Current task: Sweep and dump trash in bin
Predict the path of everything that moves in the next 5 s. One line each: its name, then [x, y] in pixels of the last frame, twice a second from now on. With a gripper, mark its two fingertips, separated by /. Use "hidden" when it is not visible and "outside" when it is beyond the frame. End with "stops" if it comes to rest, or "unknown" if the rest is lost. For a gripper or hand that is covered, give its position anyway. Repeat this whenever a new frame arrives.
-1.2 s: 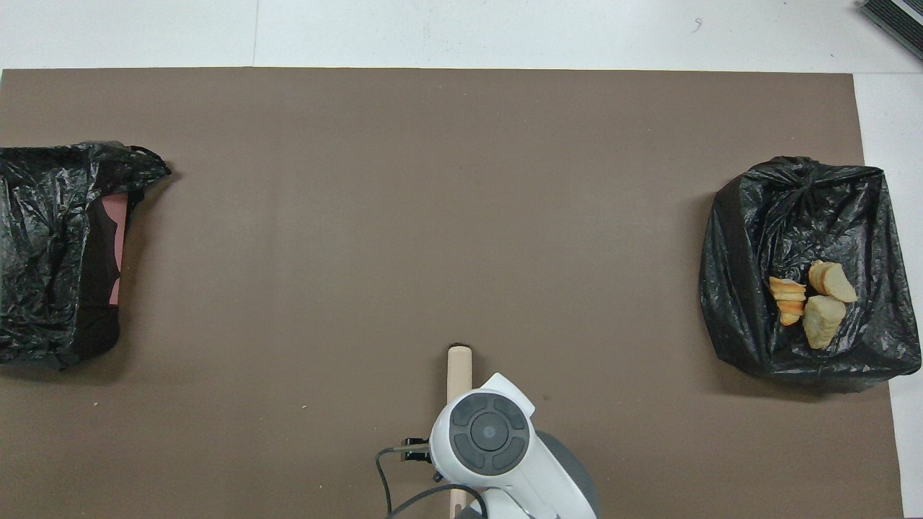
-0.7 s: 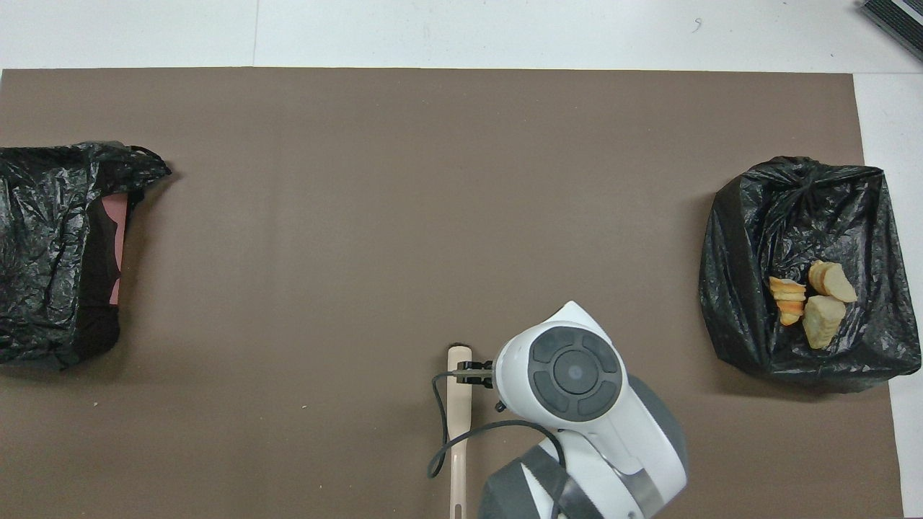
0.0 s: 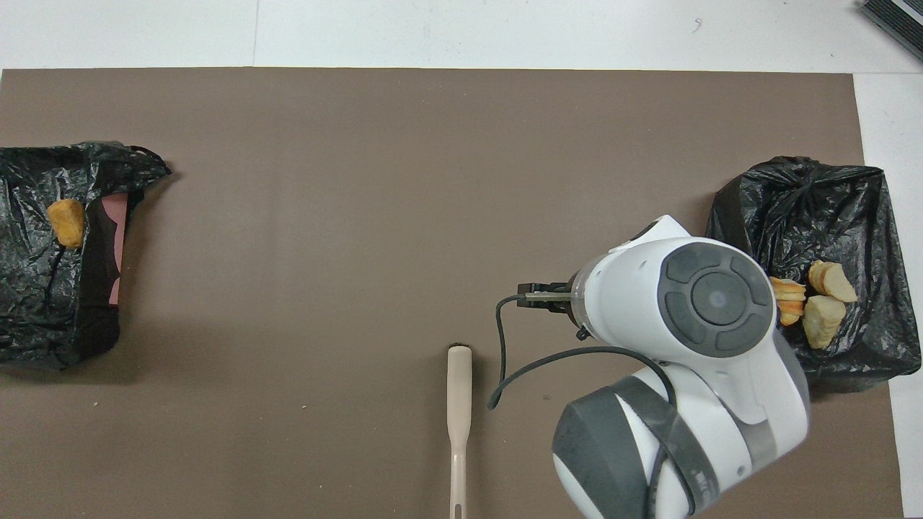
beige dustpan: hidden hidden hidden hidden hidden [95, 184] [258, 181] [383, 197] [446, 210] [461, 211] [462, 213]
robot's left gripper: outside outside outside outside outside [15, 231]/outside [214, 244]/[193, 233] [399, 255]/[379, 253] [453, 257]/[434, 257] [474, 251]/[456, 252] [471, 258]/[453, 259]
robot's right gripper: [608, 296]/[542, 291] [665, 283]/[595, 279] [706, 277]/[632, 274] [765, 263]/[692, 264] [826, 251]/[747, 253] [872, 274]/[791, 270] [900, 258]/[818, 250] outside/[853, 252] outside/[846, 259] stops

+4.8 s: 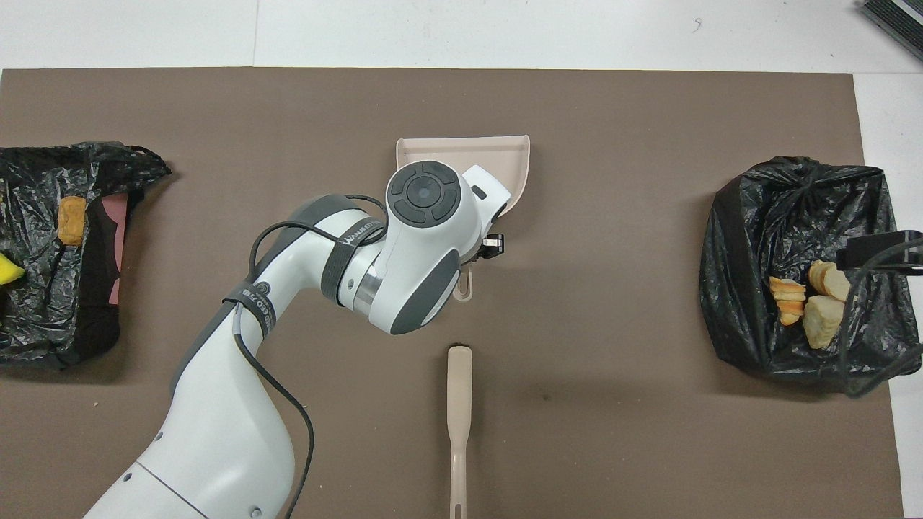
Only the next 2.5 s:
robot's left gripper: [473, 254]/[456, 255] [471, 250]/[431, 251] [385, 214]/[326, 209] [223, 219]/[145, 210] [99, 252]/[9, 244] [87, 233]/outside

